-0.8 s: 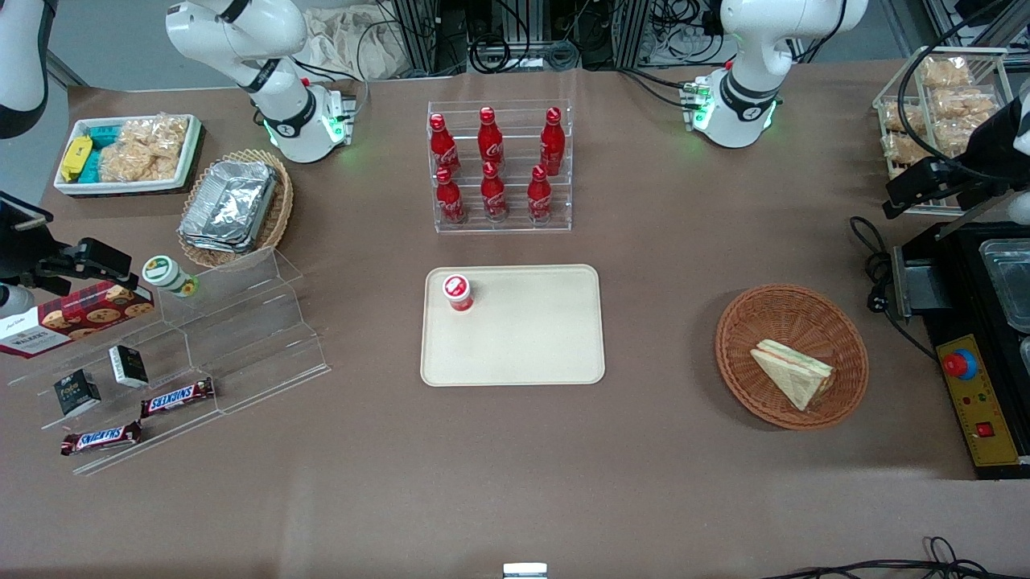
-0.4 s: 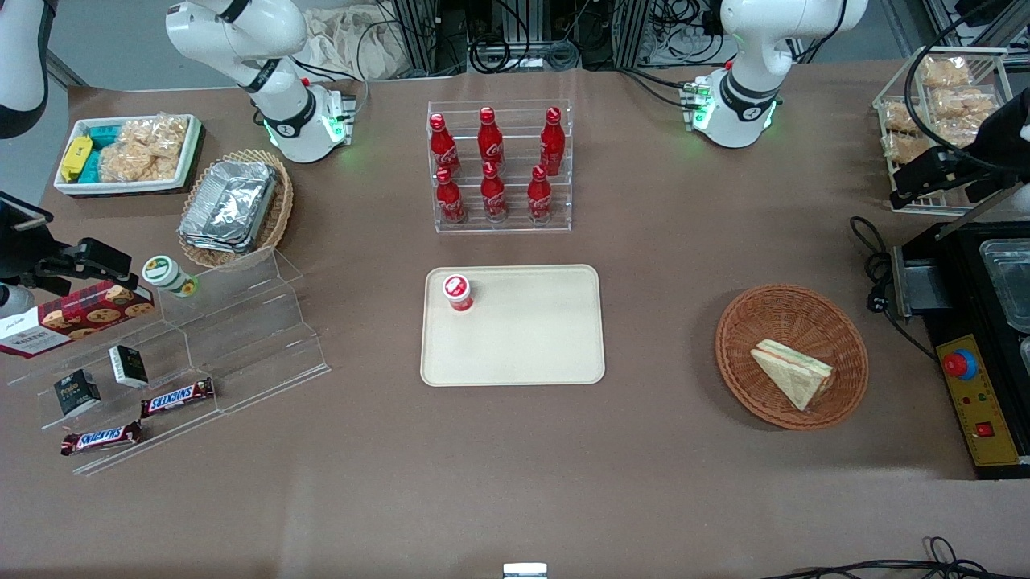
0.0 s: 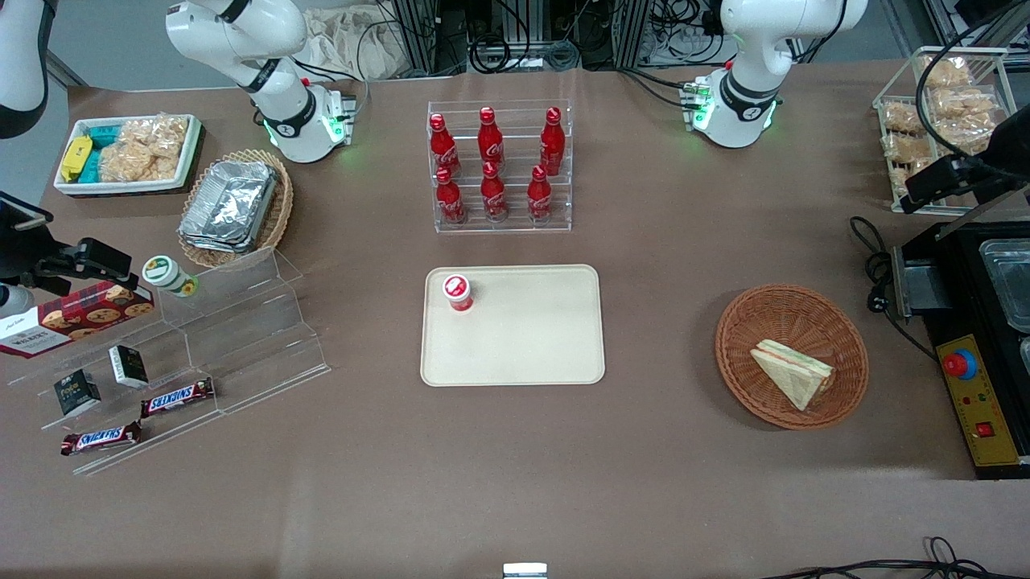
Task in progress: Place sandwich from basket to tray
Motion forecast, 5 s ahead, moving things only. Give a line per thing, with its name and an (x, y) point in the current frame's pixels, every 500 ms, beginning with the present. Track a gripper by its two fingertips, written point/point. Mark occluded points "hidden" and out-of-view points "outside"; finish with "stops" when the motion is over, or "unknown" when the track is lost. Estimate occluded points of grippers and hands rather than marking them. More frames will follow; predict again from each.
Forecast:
wrapped triangular sandwich: (792, 373) (792, 373) (792, 373) (792, 373) (792, 373) (819, 347) (857, 303) (839, 204) (715, 185) hidden hidden
right gripper: (904, 209)/(906, 193) (872, 277)/(871, 263) (839, 344)/(836, 333) (815, 390)/(809, 380) (802, 401)/(794, 390) (840, 370)/(831, 358) (889, 320)/(879, 308) (864, 206)/(856, 186) (723, 179)/(712, 157) (650, 214)/(641, 193) (618, 262)/(612, 241)

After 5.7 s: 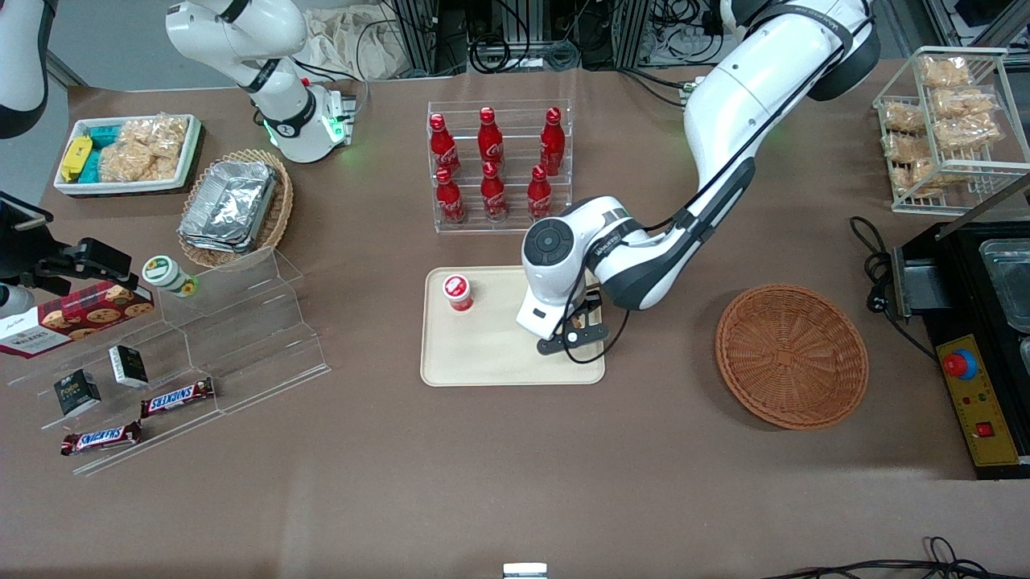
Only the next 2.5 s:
right gripper: (575, 326)/(573, 306) (637, 319)/(634, 301) (700, 311)/(695, 296) (763, 301)/(756, 288) (825, 288)/(820, 274) (875, 278)/(871, 264)

